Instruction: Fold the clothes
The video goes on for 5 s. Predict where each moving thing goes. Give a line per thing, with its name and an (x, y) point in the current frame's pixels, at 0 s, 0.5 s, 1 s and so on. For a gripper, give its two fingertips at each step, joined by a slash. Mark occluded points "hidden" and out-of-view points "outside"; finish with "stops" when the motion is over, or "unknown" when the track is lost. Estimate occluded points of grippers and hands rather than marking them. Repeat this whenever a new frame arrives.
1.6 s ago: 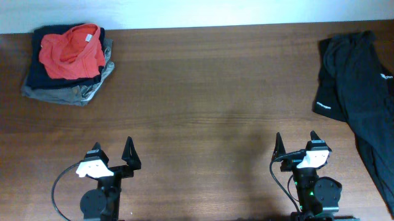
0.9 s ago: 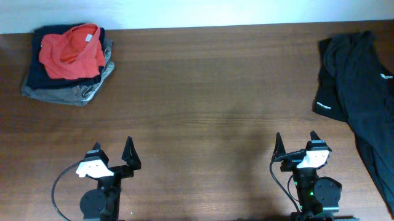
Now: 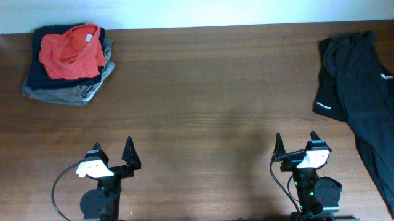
robot's right gripper: (279, 133)/(311, 132) (279, 133)/(311, 132) (258, 143)/(279, 133) (271, 137)/(292, 123) (307, 57)/(342, 67) (331, 50)/(363, 59) (347, 85)/(372, 92) (343, 99)/(367, 102) (344, 108)/(367, 112) (345, 113)/(361, 114) (352, 113)/(355, 114)

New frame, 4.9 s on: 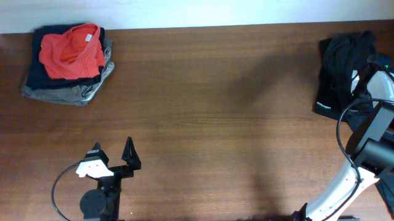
dark green Nike T-shirt: (367, 98) (357, 102) (347, 106) (337, 109) (290, 109) (249, 117) (225, 122) stops
robot's right gripper: (350, 113)/(357, 114) (354, 112)/(354, 112) (319, 73)/(320, 73) (244, 72)/(244, 72) (173, 81)/(173, 80) (121, 108)/(121, 108) (125, 102)/(143, 94) (197, 65)/(230, 58) (253, 78)/(293, 80) (271, 120)/(310, 132) (273, 172)/(306, 191)

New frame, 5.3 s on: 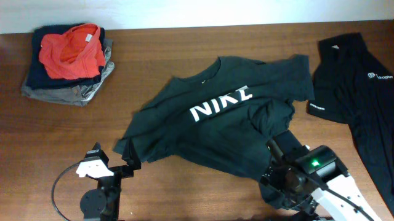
dark green Nike T-shirt: (225, 122) (225, 122) (225, 122) (225, 122) (225, 122) (224, 120) (220, 112) (217, 106) stops
robot's left gripper: (97, 144)/(127, 138) (97, 144)/(127, 138) (97, 144)/(127, 138) (97, 144)/(127, 138) (97, 144)/(127, 138) (97, 144)/(127, 138) (97, 144)/(127, 138) (103, 142)/(133, 139) (122, 152)/(145, 145) (125, 162)/(146, 151) (123, 132)/(152, 129)
robot's right gripper: (269, 183)/(299, 203) (258, 183)/(286, 203) (258, 187)/(285, 205) (255, 179)/(282, 195) (250, 173)/(274, 181) (248, 170)/(258, 173) (236, 146)/(236, 146) (239, 101)/(265, 104) (239, 117)/(265, 119) (220, 130)/(248, 127) (215, 137)/(243, 130)

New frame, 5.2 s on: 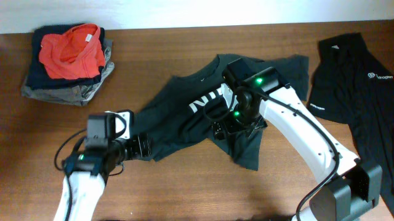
dark green Nike T-shirt: (216, 106) (216, 106) (216, 106) (216, 106) (216, 106) (216, 106) (216, 106) (216, 106) (215, 107) (210, 113) (204, 121)
robot's left gripper: (128, 143)/(151, 140) (118, 156)/(141, 152) (113, 156)/(137, 152) (112, 158)/(132, 154) (124, 152)/(125, 152) (124, 152)/(125, 152) (124, 152)/(125, 152) (124, 152)/(125, 152) (124, 153)/(124, 153) (121, 150)/(121, 150) (106, 135)/(106, 135)
robot's right gripper: (215, 137)/(244, 130) (215, 137)/(244, 130) (217, 143)/(245, 136) (217, 144)/(244, 137) (199, 147)/(226, 138) (193, 144)/(221, 143) (194, 136)/(218, 137) (204, 135)/(219, 137) (214, 139)/(215, 139) (226, 135)/(227, 135) (252, 128)/(252, 128)

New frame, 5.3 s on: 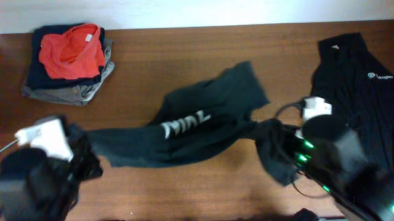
dark green Nike T-shirt: (200, 126) (190, 163) (187, 181) (176, 157) (185, 141) stops
robot's left gripper: (81, 137)/(81, 137) (18, 165)/(18, 165) (17, 160)/(17, 160) (65, 85)/(65, 85) (89, 64)/(97, 62) (97, 89)/(127, 81) (132, 115)/(165, 112) (179, 143)/(210, 148) (209, 177)/(235, 189) (220, 194)/(242, 207) (220, 200)/(239, 209)
robot's right gripper: (275, 127)/(275, 128) (332, 133)/(332, 133) (338, 130)/(338, 130) (304, 107)/(304, 107) (309, 77)/(317, 80) (294, 78)/(328, 90) (290, 80)/(325, 92) (329, 77)/(359, 97) (324, 82)/(349, 102) (319, 83)/(344, 102) (319, 83)/(343, 101)

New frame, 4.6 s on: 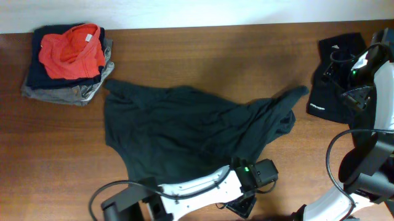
robot's left gripper: (220, 196)/(242, 209) (221, 201)/(236, 208) (227, 206)/(227, 206) (227, 205)/(227, 205) (227, 206)/(227, 206) (227, 205)/(227, 205) (227, 205)/(227, 205) (217, 204)/(217, 204) (219, 187)/(241, 200) (218, 195)/(241, 207) (219, 204)/(239, 213)
robot's right gripper: (319, 83)/(344, 102) (318, 82)/(342, 101) (305, 84)/(327, 102) (292, 84)/(310, 100) (291, 89)/(304, 101) (297, 93)/(309, 105) (295, 95)/(302, 102) (300, 103)/(300, 103) (314, 89)/(315, 89) (304, 86)/(315, 95) (297, 82)/(312, 94)

